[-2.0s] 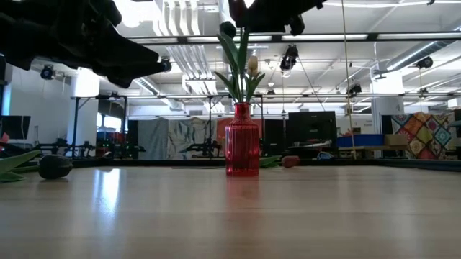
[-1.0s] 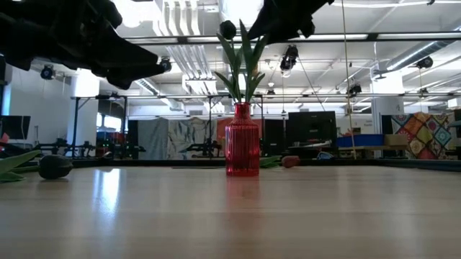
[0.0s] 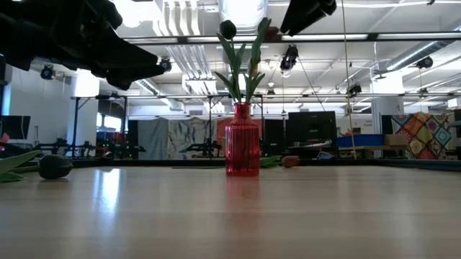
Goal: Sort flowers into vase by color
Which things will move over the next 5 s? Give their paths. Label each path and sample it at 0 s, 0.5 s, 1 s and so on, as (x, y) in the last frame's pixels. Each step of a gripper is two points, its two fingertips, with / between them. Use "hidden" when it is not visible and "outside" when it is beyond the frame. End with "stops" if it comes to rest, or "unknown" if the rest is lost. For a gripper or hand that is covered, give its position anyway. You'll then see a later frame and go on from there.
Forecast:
dark purple tulip: (25, 167) (25, 167) (25, 167) (25, 167) (28, 167) (81, 114) (185, 14) (209, 8) (219, 8) (228, 9) (228, 12)
robot's left gripper: (162, 70)/(156, 61) (149, 86)/(145, 82) (62, 122)/(61, 122) outside outside (76, 135)/(76, 134) outside outside outside outside outside
robot's right gripper: (283, 33)/(290, 36) (298, 75)/(298, 75) (312, 81)/(312, 81) (313, 78)/(313, 78) stops

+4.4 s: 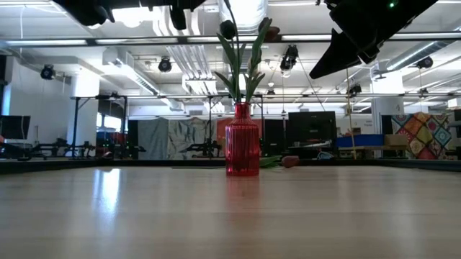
dark purple tulip: (228, 9) (228, 12) (229, 14) (228, 25) (222, 47) (216, 58) (212, 62) (208, 61) (207, 61) (208, 57) (208, 57)
robot's left gripper: outside outside outside (226, 11)/(226, 9) (224, 36)/(227, 30) (218, 49)/(221, 42) (204, 60)/(207, 55) (194, 70)/(196, 66) (185, 79)/(186, 78) (165, 70)/(166, 67) (152, 83)/(153, 77)

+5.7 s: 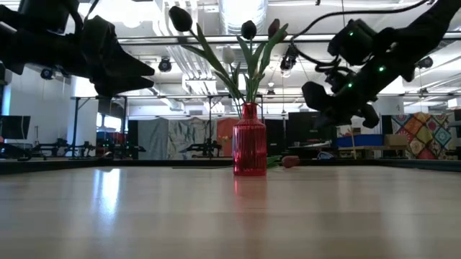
red tulip: (263, 73) (263, 73) (263, 73) (263, 73) (263, 73) (263, 73) (263, 73) (263, 73) (263, 73) (263, 73) (278, 63)
pinkish red tulip: (254, 163) (251, 163) (248, 163) (241, 163) (236, 163) (236, 163) (233, 163) (229, 163) (228, 163) (228, 163) (245, 128)
robot's left gripper: (152, 83)/(153, 74) (154, 84)/(156, 74) (157, 90)/(158, 81) stops
robot's right gripper: (315, 128)/(316, 128) (312, 131)/(319, 133) (295, 159)/(302, 161) (286, 163)/(287, 163) (287, 154)/(287, 154) (282, 159)/(290, 161) (281, 159)/(284, 160) (276, 157)/(284, 162) (273, 155)/(281, 160) (272, 162)/(276, 164) (270, 144)/(270, 144)

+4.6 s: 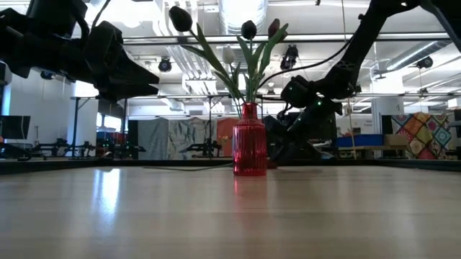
red tulip: (263, 73) (282, 60) (298, 40) (296, 42) stops
pinkish red tulip: (228, 163) (249, 119) (270, 75) (267, 38) (265, 9) (271, 9) (277, 10) (280, 9) (280, 8) (277, 7) (271, 6)
robot's right gripper: (271, 162)/(274, 164) (269, 132)/(269, 132) (282, 54)/(282, 54) (279, 3)/(279, 3) outside outside outside outside outside outside outside

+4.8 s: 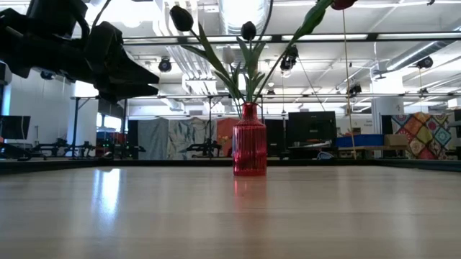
pinkish red tulip: (272, 6) (271, 6) (272, 9) (274, 13) (267, 19) (261, 24) (252, 30) (244, 38) (241, 45) (243, 47) (261, 43)

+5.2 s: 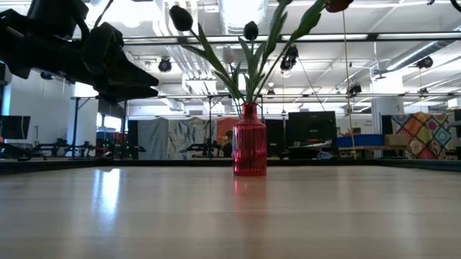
red tulip: (293, 43) (293, 43) (293, 43) (293, 43) (293, 43) (293, 43) (291, 43) (280, 45) (270, 48) (267, 50) (259, 55)
pinkish red tulip: (272, 40) (266, 42) (266, 42) (266, 42) (266, 42) (266, 42) (266, 42) (268, 42) (269, 44) (269, 45) (264, 45)
robot's right gripper: outside outside outside outside (323, 34)/(323, 34) (324, 35)/(326, 37) (303, 13)/(312, 22) (290, 24)/(290, 25) (281, 28)/(282, 29) (270, 30)/(270, 30) (253, 40)/(253, 40)

